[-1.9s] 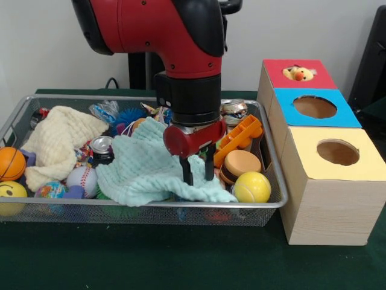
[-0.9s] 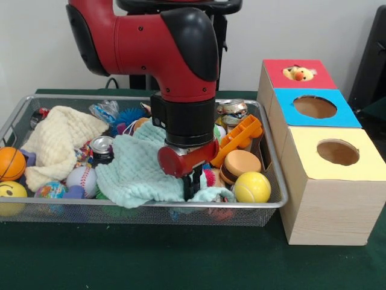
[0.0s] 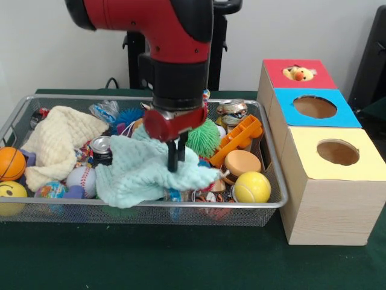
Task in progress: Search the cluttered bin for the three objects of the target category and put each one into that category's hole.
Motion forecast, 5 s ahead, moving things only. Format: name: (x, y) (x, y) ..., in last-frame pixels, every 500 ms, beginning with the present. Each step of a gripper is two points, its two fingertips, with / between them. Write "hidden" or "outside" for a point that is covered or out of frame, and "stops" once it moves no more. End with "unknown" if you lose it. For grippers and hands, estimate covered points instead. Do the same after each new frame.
mint green cloth: (149, 166) (139, 155) (134, 152) (119, 151) (103, 149) (93, 151) (88, 153) stops
gripper: (178, 175)/(178, 175) (151, 131)/(151, 131) (139, 128)/(139, 128) (122, 129)/(122, 129) (90, 126)/(90, 126) (70, 124)/(70, 124) (92, 124)/(73, 131) (104, 111)/(84, 118) (127, 110)/(107, 117) (155, 135)/(138, 143) (172, 149)/(156, 157)

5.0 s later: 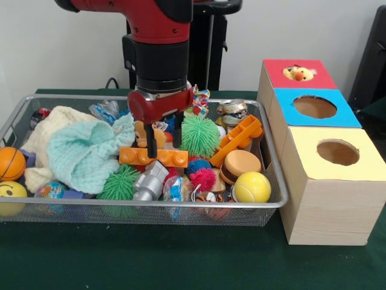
gripper: (171, 149)/(154, 157) (197, 148)/(180, 157) (207, 162)/(190, 169) (191, 174)/(173, 180) (193, 173)/(176, 180) (208, 166)/(191, 172) (214, 162)/(196, 168) (205, 177)/(187, 182) (201, 183)/(183, 188) (200, 187)/(181, 192) (203, 199)/(185, 204)

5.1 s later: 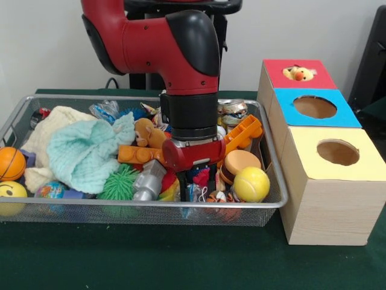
orange plush tiger: (223, 205) (229, 204) (235, 203) (239, 201) (243, 199) (245, 199) (249, 199) (253, 187) (268, 158) (265, 136) (260, 111)
yellow tennis ball: (252, 184) (252, 181) (255, 175) (257, 170) (258, 167) (257, 167) (259, 168) (258, 160) (253, 150) (255, 157) (255, 175)
gripper: (207, 200)/(189, 206) (216, 201)/(198, 208) (227, 199)/(209, 206) (234, 194)/(216, 202) (248, 197)/(230, 205) (248, 198)/(232, 206) (246, 201)/(246, 202) (251, 190)/(250, 190) (266, 160)/(266, 160) (263, 139)/(262, 139) (258, 112)/(257, 112)

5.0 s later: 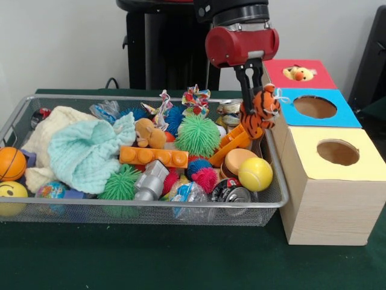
orange plush tiger: (260, 111) (256, 103) (256, 103) (256, 103) (256, 103) (256, 103) (256, 103) (256, 102) (256, 94) (259, 79) (270, 66)
gripper: (258, 112)/(257, 112) (253, 103)/(253, 103) (253, 103)/(253, 103) (253, 103)/(253, 103) (253, 103)/(253, 103) (253, 103)/(253, 103) (253, 103)/(253, 104) (253, 104)/(253, 104) (254, 98)/(253, 98) (255, 80)/(254, 80) (264, 67)/(263, 67)

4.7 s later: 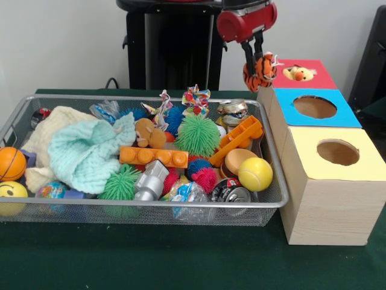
orange plush tiger: (260, 72) (277, 62) (293, 61) (299, 66) (299, 67) (299, 64) (300, 66) (303, 72) stops
gripper: (256, 75)/(256, 75) (271, 63)/(270, 64) (290, 60)/(290, 60) (297, 67)/(297, 67) (296, 68)/(296, 69) (295, 64)/(295, 64) (297, 65)/(296, 65) (300, 76)/(300, 76) (299, 79)/(299, 79) (300, 77)/(294, 83) (300, 77)/(293, 84)

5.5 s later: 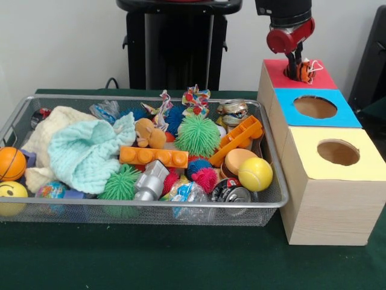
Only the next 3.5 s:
gripper: (296, 75)/(296, 75) (299, 72)/(299, 72) (302, 68)/(292, 76) (296, 69)/(287, 76) (294, 59)/(285, 68) (296, 45)/(287, 54) (302, 50)/(302, 50) (303, 55)/(303, 55)

